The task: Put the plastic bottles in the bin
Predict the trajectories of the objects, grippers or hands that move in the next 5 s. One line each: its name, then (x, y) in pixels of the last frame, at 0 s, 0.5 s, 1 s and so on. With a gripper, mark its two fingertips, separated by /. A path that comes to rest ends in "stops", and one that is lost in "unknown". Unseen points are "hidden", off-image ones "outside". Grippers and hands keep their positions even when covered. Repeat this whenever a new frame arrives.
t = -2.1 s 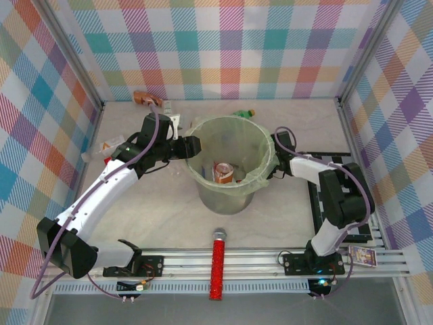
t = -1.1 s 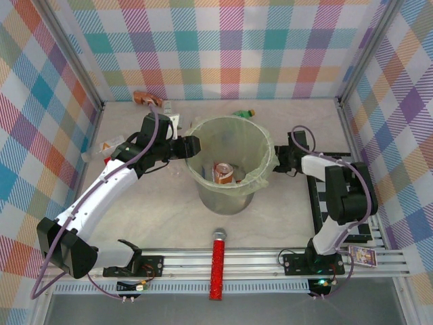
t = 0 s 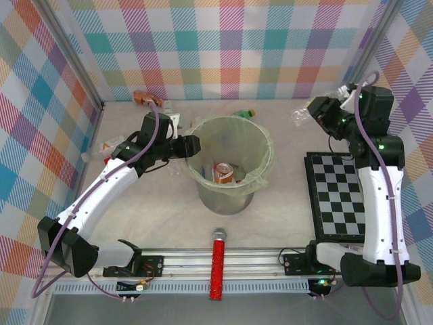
translucent bin with green liner: (229, 163) (230, 163) (230, 163) (230, 163) (246, 161) (263, 158) (277, 157) stops
plain clear bottle: (318, 107) (252, 120) (240, 149) (231, 171) (248, 165) (264, 160) (278, 156) stops
robot's left gripper: (186, 146)/(198, 144) (188, 146)/(200, 145) (188, 146)/(200, 145) (188, 146)/(200, 145) (189, 146)/(201, 145) (215, 140)/(227, 141) (242, 134)/(256, 136) (223, 132)/(246, 139) (146, 120)/(170, 112) (124, 143)/(130, 121) (124, 148)/(124, 127)
robot's right gripper: (309, 105)/(315, 111) (246, 122)/(255, 123) (236, 153)/(247, 149) (233, 165)/(251, 159) (229, 148)/(251, 142) (289, 122)/(311, 130) (311, 127)/(328, 142) (306, 127)/(321, 143) (305, 122)/(319, 137) (302, 122)/(314, 137) (301, 123)/(313, 138)

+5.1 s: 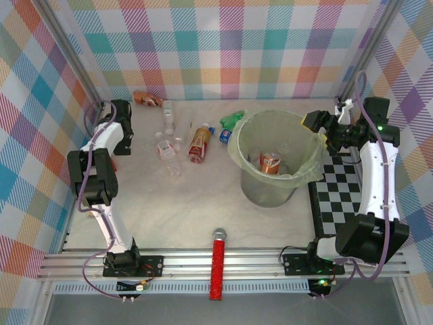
translucent bin with green liner: (277, 157) (277, 157) (276, 157) (273, 157) (261, 159) (251, 160) stops
plain clear bottle: (279, 157) (279, 157) (279, 157) (276, 157) (265, 159) (256, 160) (256, 160) (256, 160) hidden hidden hidden
clear bottle with white and orange label: hidden hidden hidden hidden (134, 106) (182, 100) (238, 123) (252, 137) (254, 147) (255, 160) (257, 173)
robot's left gripper: (122, 150)/(121, 128) (120, 155)/(117, 137) (121, 154)/(120, 141) (128, 144)/(131, 130) (145, 122)/(156, 111) (180, 118)/(194, 120) (227, 141)/(240, 150) (234, 150)/(246, 160) (234, 147)/(250, 161) (216, 133)/(235, 143) (159, 130)/(180, 125)
robot's right gripper: (301, 124)/(313, 138) (301, 127)/(314, 141) (301, 128)/(314, 142) (298, 129)/(310, 142) (283, 132)/(296, 146) (273, 135)/(287, 148) (279, 126)/(294, 139) (284, 124)/(300, 136) (284, 124)/(299, 136) (281, 130)/(296, 141) (281, 130)/(296, 141)

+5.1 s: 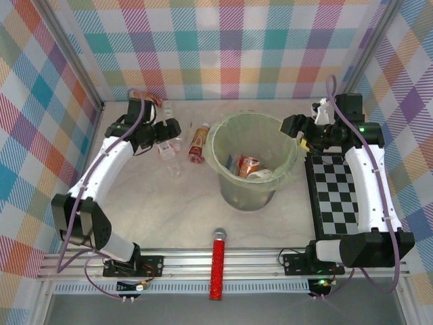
water bottle with red and white label: (168, 155) (168, 156) (167, 156) (159, 144) (174, 117) (229, 120) (247, 139) (247, 152) stops
robot's left gripper: (155, 138)/(176, 130) (156, 159)/(173, 148) (160, 162)/(171, 154) (154, 151)/(166, 143) (161, 116)/(175, 113) (231, 118)/(243, 123) (240, 135)/(255, 144) (239, 134)/(256, 145) (219, 120)/(239, 128) (160, 107)/(177, 98) (148, 120)/(154, 106)
robot's right gripper: (281, 130)/(296, 141) (280, 132)/(296, 144) (280, 133)/(296, 145) (279, 136)/(295, 148) (279, 144)/(294, 155) (275, 146)/(290, 156) stops

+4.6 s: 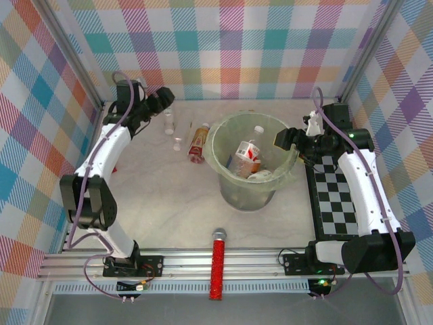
brown coffee bottle: (148, 100) (148, 100) (148, 100) (150, 100) (150, 99) (146, 116) (166, 107) (185, 99) (208, 98) (246, 129) (262, 143)
square clear bottle with white cap: (168, 117) (168, 117) (168, 117) (168, 117) (168, 117) (166, 137) (166, 139) (166, 142) stops
robot's left gripper: (155, 107)/(170, 96) (149, 123)/(154, 108) (148, 111)/(150, 96) (147, 107)/(146, 94) (146, 106)/(145, 97) (142, 123)/(142, 113) (137, 122)/(138, 113) (131, 82)/(133, 73) (202, 99)/(209, 98) (248, 135)/(255, 137) (252, 137)/(266, 142)
robot's right gripper: (275, 144)/(290, 154) (274, 144)/(290, 155) (273, 151)/(289, 161) (274, 152)/(290, 162) (275, 151)/(291, 162) (275, 152)/(292, 163) (275, 152)/(291, 163) (274, 152)/(290, 162) (274, 148)/(290, 158) (281, 132)/(298, 140) (283, 130)/(302, 138)

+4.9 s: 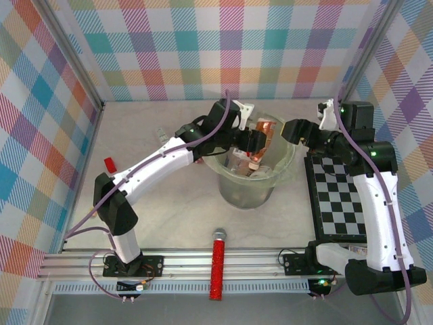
brown coffee bottle: (261, 142) (263, 145) (262, 148) (260, 156) stops
square clear bottle with white cap: (166, 144) (166, 144) (166, 144) (166, 144) (166, 144) (166, 144) (166, 144) (165, 145) (163, 146) (157, 139) (146, 116)
robot's left gripper: (253, 137)/(265, 140) (253, 133)/(265, 137) (267, 113)/(275, 114) (267, 130)/(272, 131) (260, 118)/(271, 121) (186, 102)/(200, 100) (154, 138)/(172, 126) (156, 146)/(171, 135) (157, 153)/(167, 143) (153, 146)/(163, 137) (144, 118)/(155, 111)
robot's right gripper: (283, 131)/(300, 139) (285, 129)/(305, 137) (284, 130)/(304, 139) (283, 131)/(302, 139) (283, 130)/(302, 139) (283, 135)/(303, 143) (281, 139)/(300, 146) (281, 144)/(300, 152) (281, 144)/(300, 152) (281, 144)/(300, 151) (280, 133)/(298, 141)

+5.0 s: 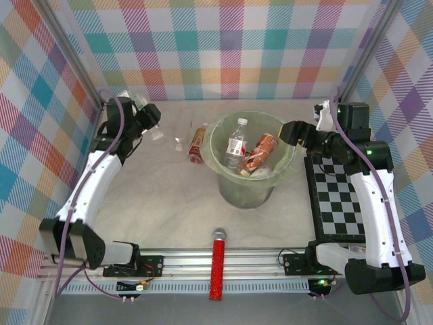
square clear bottle with white cap: (146, 116) (197, 104) (217, 114) (237, 124) (241, 131) (237, 143) (232, 151) (235, 157) (238, 162) (239, 165) (239, 166)
robot's left gripper: (144, 118)/(155, 111) (196, 101)/(207, 103) (240, 123)/(251, 128) (245, 127)/(256, 132) (229, 121)/(249, 130) (197, 136)/(211, 134) (200, 138)/(211, 134) (201, 138)/(212, 134) (203, 140)/(212, 136) (186, 129)/(199, 124) (167, 123)/(185, 116)
robot's right gripper: (280, 133)/(297, 140) (271, 121)/(281, 127) (261, 111)/(271, 117) (248, 111)/(258, 116) (250, 111)/(259, 113) (235, 132)/(245, 131) (227, 145)/(238, 144) (232, 132)/(246, 129) (230, 155)/(238, 155) (239, 139)/(253, 138) (255, 145)/(278, 145)

